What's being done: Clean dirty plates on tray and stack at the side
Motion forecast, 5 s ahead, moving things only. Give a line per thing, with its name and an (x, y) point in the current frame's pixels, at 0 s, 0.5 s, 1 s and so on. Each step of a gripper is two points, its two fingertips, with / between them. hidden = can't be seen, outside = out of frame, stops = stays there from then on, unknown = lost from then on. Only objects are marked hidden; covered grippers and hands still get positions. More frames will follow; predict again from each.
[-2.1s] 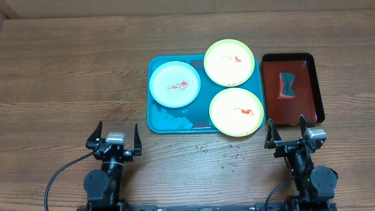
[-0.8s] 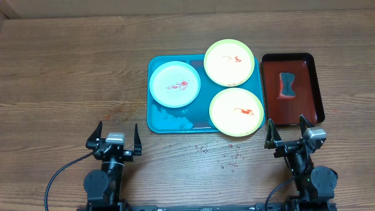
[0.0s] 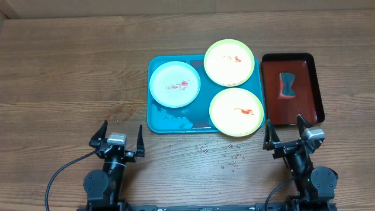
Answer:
robot's left gripper: (108, 123)/(140, 126) (108, 106)/(141, 112) (119, 65)/(149, 68) (150, 62)/(176, 65) (151, 59)/(172, 65) (156, 68)/(169, 75) (151, 71)/(164, 77) (153, 78)/(164, 82) (150, 73)/(165, 78) (152, 59)/(167, 65) (154, 74)/(166, 79)
robot's right gripper: (265, 121)/(295, 116) (264, 115)/(294, 106) (266, 75)/(297, 74) (256, 67)/(284, 70) (254, 70)/(279, 74) (254, 71)/(279, 75) stops

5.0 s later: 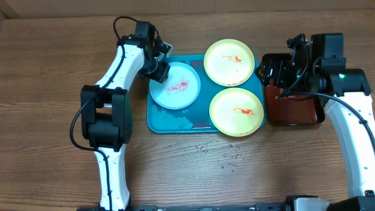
red and dark green sponge: (287, 86) (287, 86) (287, 86) (287, 86) (287, 86) (287, 86) (287, 86) (287, 86) (287, 86) (287, 86) (279, 85)
robot's left gripper: (154, 74)/(166, 79) (152, 88)/(165, 91) (154, 93)/(162, 92) (156, 89)/(156, 89) stops
robot's right gripper: (254, 73)/(278, 77) (254, 73)/(278, 77) (254, 73)/(278, 77) (259, 73)/(279, 77) (285, 64)/(298, 71) (284, 81)/(293, 83) (283, 89)/(289, 90) (282, 89)/(288, 90) (284, 86)/(292, 87) (283, 90)/(291, 91) (286, 95)/(286, 95)

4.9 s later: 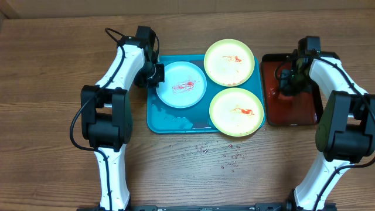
red and dark green sponge: (287, 86) (250, 80) (213, 73) (198, 79) (192, 89) (178, 93) (176, 92) (191, 81) (197, 83) (184, 91) (186, 91)
robot's right gripper: (285, 94)/(286, 94) (282, 66)/(283, 66) (212, 66)/(212, 66) (197, 86)/(197, 86) (195, 93)/(195, 93) (171, 103)/(171, 103) (172, 99)/(172, 99) (193, 83)/(193, 83) (202, 86)/(202, 86) (186, 97)/(186, 97) (174, 93)/(174, 93)

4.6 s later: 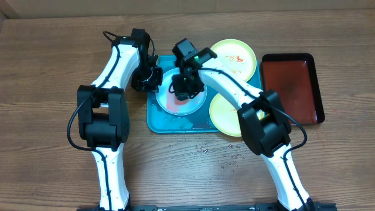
light blue plate: (181, 91) (183, 91) (186, 90) (186, 91) (185, 92) (185, 92) (187, 87) (186, 86) (184, 91) (183, 94) (186, 94)
red and dark green sponge: (181, 93) (187, 91) (193, 89) (189, 91) (183, 95) (185, 103) (199, 93) (198, 72) (189, 80) (184, 88) (203, 75)
robot's left gripper: (157, 92)/(157, 92) (158, 92)/(159, 92) (161, 91)/(161, 91) (161, 91)/(162, 91) (161, 91)/(161, 91) (161, 91)/(161, 91) (163, 91)/(163, 91) (162, 92)/(162, 92) (161, 93)/(161, 93) (159, 92)/(159, 92) (161, 92)/(166, 91)
robot's right gripper: (180, 97)/(180, 97) (175, 96)/(175, 96) (194, 95)/(194, 95) (205, 80)/(205, 80) (181, 91)/(182, 91) (187, 107)/(187, 107) (202, 95)/(202, 95) (200, 75)/(200, 75) (188, 83)/(188, 83) (179, 101)/(180, 101) (207, 72)/(207, 72)

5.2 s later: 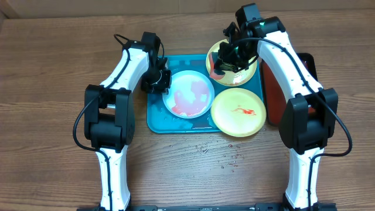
light blue plate: (188, 94) (182, 90) (172, 72) (160, 52) (154, 49) (150, 47) (145, 51) (139, 56) (125, 63) (114, 76) (117, 84)
robot's left gripper: (166, 94)/(167, 94) (161, 92)/(161, 92) (140, 59)/(140, 59) (138, 52)/(138, 52) (134, 44)/(134, 44) (134, 44)/(135, 44) (134, 44)/(135, 44) (120, 55)/(121, 55) (86, 69)/(86, 69) (93, 92)/(94, 92) (95, 99)/(97, 96)

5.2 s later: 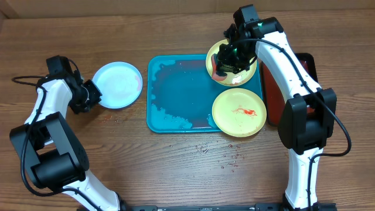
yellow-green plate: (231, 63) (231, 63) (231, 63) (232, 63) (232, 63) (232, 63) (232, 63) (232, 63) (231, 63) (219, 68) (187, 74)
red and dark green sponge: (218, 67) (227, 55) (258, 45) (263, 45) (263, 48) (263, 49) (263, 49) (264, 50) (264, 50) (262, 50) (256, 49)
robot's left gripper: (96, 104)/(100, 101) (101, 79)/(113, 74) (176, 58)/(194, 58) (203, 67)/(216, 67) (207, 68)/(211, 68) (207, 67)/(209, 67) (205, 66)/(208, 66) (205, 67)/(208, 66) (208, 66)/(208, 66) (191, 62)/(191, 62) (165, 72)/(165, 72)
robot's right gripper: (218, 72)/(218, 72) (228, 59)/(228, 59) (263, 48)/(264, 48) (262, 52)/(262, 52) (262, 53)/(262, 53) (263, 54)/(263, 54) (263, 54)/(263, 54) (263, 54)/(263, 54) (263, 55)/(263, 55) (263, 54)/(263, 54) (247, 55)/(247, 55)

